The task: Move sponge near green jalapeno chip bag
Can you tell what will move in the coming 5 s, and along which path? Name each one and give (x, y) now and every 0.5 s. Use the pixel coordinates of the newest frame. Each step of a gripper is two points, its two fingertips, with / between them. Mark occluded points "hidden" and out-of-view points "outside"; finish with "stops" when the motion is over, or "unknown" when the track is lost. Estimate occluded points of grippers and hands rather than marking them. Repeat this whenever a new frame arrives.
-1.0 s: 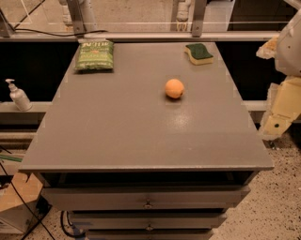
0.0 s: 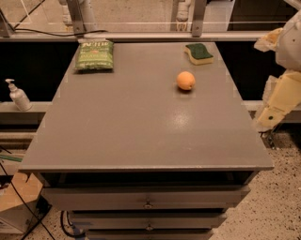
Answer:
orange: (186, 81) (184, 81) (179, 83) (177, 86) stops
robot gripper: (255, 127)/(256, 46) (243, 109)/(251, 35) (234, 91)/(248, 27) (230, 88)/(247, 25) (217, 83)/(240, 28) (209, 74)/(237, 32) (203, 69)/(233, 36) (198, 66)/(227, 39) (193, 63)/(221, 42) (190, 62)/(213, 45) (188, 64)/(208, 47)

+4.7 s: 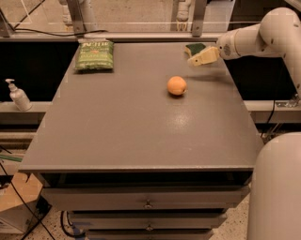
green and yellow sponge: (199, 53) (199, 53) (199, 53) (195, 54) (188, 50) (180, 45) (179, 46) (163, 49) (144, 59) (128, 67) (120, 68)
robot gripper: (189, 62)/(211, 46) (187, 65)/(207, 47) (186, 66)/(205, 49) (190, 64)/(199, 54) (187, 59)/(193, 50) (182, 55)/(188, 45) (181, 56)/(186, 45) (166, 59)/(170, 48) (148, 69)/(153, 57) (133, 77)/(138, 65) (125, 79)/(130, 65)

